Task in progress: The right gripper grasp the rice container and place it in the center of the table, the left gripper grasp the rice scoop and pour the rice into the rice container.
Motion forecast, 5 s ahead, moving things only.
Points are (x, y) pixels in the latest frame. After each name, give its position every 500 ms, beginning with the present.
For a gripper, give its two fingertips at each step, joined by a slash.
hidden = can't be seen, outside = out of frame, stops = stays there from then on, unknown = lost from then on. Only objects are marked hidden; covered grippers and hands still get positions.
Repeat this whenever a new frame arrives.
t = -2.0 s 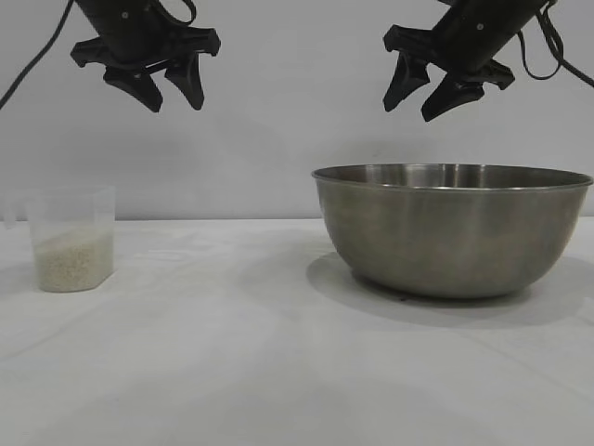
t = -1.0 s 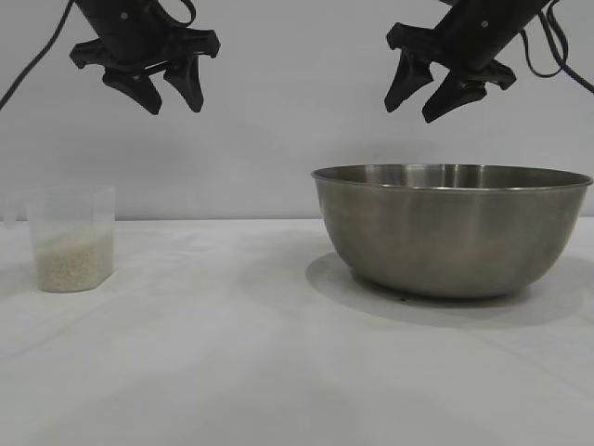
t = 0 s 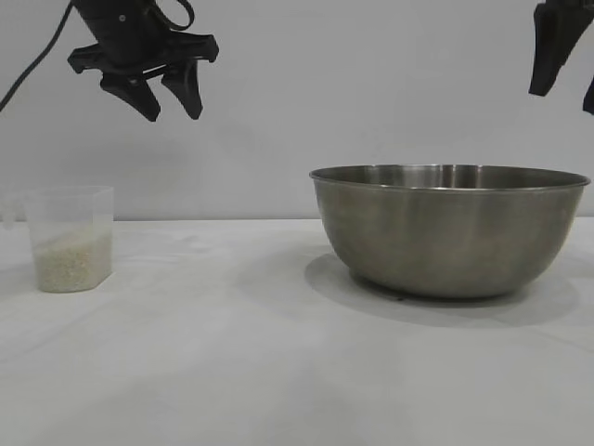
steel bowl: (451, 230) (451, 230) (433, 230) (403, 231) (387, 232) stops
left gripper: (153, 121)/(195, 118) (152, 122)/(195, 119) (152, 122)/(195, 120) (152, 122)/(195, 120) (152, 121)/(195, 119) (151, 116)/(194, 114) (151, 105)/(194, 102) (148, 101)/(190, 100) (140, 96)/(183, 95) (123, 74)/(168, 74) outside
right gripper: (536, 94)/(589, 112) (531, 177)/(585, 189) (521, 210)/(554, 210) (488, 211)/(520, 218) (454, 172)/(513, 187) (452, 118)/(521, 135) outside outside outside outside outside

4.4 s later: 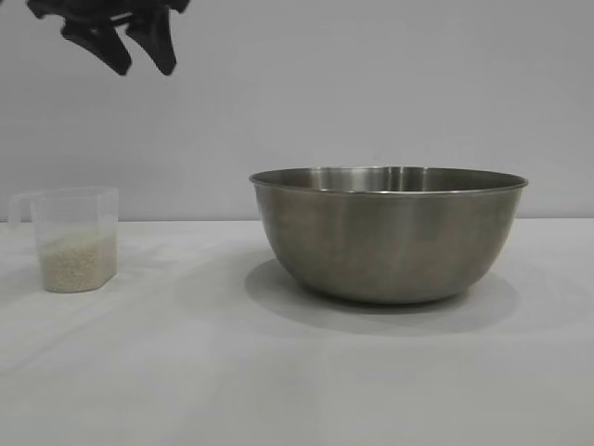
clear plastic measuring cup: (71, 239) (71, 239) (71, 239) (71, 239) (71, 239) (71, 239) (83, 239) (105, 227) (164, 161) (232, 75) (308, 91)
left gripper: (123, 74)/(168, 74) outside outside outside outside (9, 256)/(17, 219) (40, 238)/(51, 219) (79, 209)/(95, 204) (138, 142)/(153, 138) (210, 66)/(228, 33) (315, 44)/(332, 34)

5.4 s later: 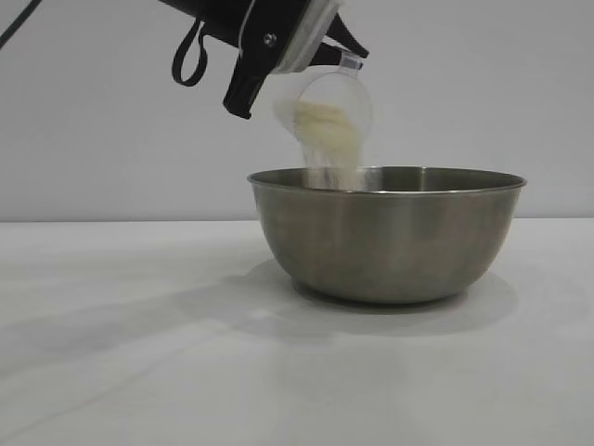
clear plastic measuring cup: (327, 111) (364, 93) (366, 40) (230, 58) (131, 106) (112, 162) (106, 199) (117, 228) (123, 235) (126, 236) (130, 237)
left gripper: (341, 59)/(366, 54) (381, 39)/(409, 32) outside outside (101, 101)/(124, 59) (85, 155)/(100, 117) (82, 191)/(96, 157) (90, 215)/(97, 182) outside outside outside

